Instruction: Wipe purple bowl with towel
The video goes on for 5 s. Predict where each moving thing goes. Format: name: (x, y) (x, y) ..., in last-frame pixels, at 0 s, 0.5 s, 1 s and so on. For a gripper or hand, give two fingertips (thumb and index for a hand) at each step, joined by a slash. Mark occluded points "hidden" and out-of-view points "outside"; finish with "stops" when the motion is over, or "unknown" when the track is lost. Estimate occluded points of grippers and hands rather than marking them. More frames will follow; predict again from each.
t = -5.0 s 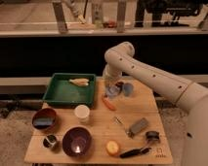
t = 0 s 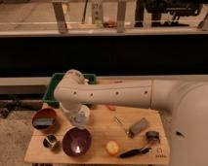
light blue towel: (79, 121) (79, 122) (79, 123) (79, 124) (79, 125) (79, 126) (80, 127) (80, 128) (80, 129) (80, 130) (80, 131)
robot's right gripper: (70, 115)/(69, 116) (70, 117)/(68, 118) (70, 119)/(69, 120) (71, 121)/(70, 122) (71, 123)/(70, 124) (72, 124)/(71, 125) (72, 125)/(71, 127) (72, 127)/(71, 128) (72, 128)/(71, 129) stops

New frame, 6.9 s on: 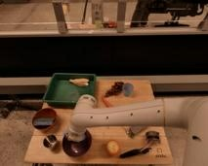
light blue towel: (73, 134) (70, 134) (70, 136) (72, 138) (75, 139) (78, 138) (75, 136) (72, 137) (73, 139) (75, 141) (81, 140)
human hand: outside (114, 21)/(112, 22) (115, 22)/(113, 23) (112, 23)/(110, 24) (107, 24)/(104, 25) outside (115, 3)/(112, 4) (100, 7)/(97, 7) (97, 12)/(93, 13) (93, 17)/(90, 18) (96, 22)/(93, 23)
robot's right gripper: (71, 134)/(71, 136) (69, 135)/(69, 136) (69, 138)/(68, 140) (73, 140)/(73, 142) (76, 142)/(75, 143) (80, 140)/(79, 141) (75, 136)/(74, 138) (69, 137)/(69, 139) (72, 140)/(72, 141) (75, 142)/(74, 144) (80, 140)/(80, 142)

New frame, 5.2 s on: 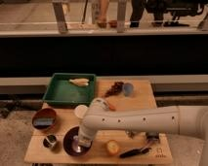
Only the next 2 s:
light blue towel: (83, 139) (80, 134) (77, 137) (74, 139) (72, 140)
human hand: (102, 25)/(99, 26) (113, 25)/(110, 26) outside outside outside
robot's right gripper: (81, 139)/(81, 140) (79, 134)/(79, 135) (72, 132)/(72, 134) (68, 137)/(68, 138) (71, 143)/(70, 144)

